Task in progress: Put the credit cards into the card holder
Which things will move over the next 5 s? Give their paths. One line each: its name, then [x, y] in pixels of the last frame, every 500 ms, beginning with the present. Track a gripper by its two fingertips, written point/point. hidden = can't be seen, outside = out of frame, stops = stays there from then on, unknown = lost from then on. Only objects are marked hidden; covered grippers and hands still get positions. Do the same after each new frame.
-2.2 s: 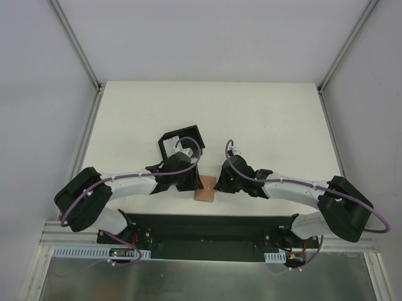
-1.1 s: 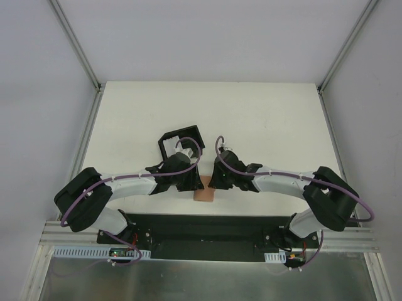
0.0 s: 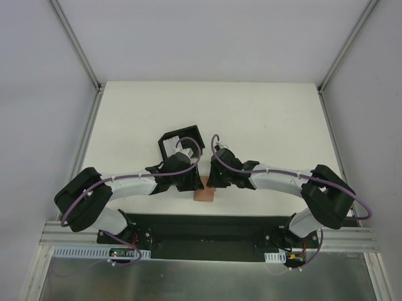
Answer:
robot's right gripper: [208, 184]/[210, 184] [211, 183]/[213, 183] [212, 185]/[214, 185] [217, 184]/[219, 184] [212, 187]/[214, 187] [209, 188]/[211, 189] [210, 188]/[212, 188] [208, 187]/[210, 187] stops

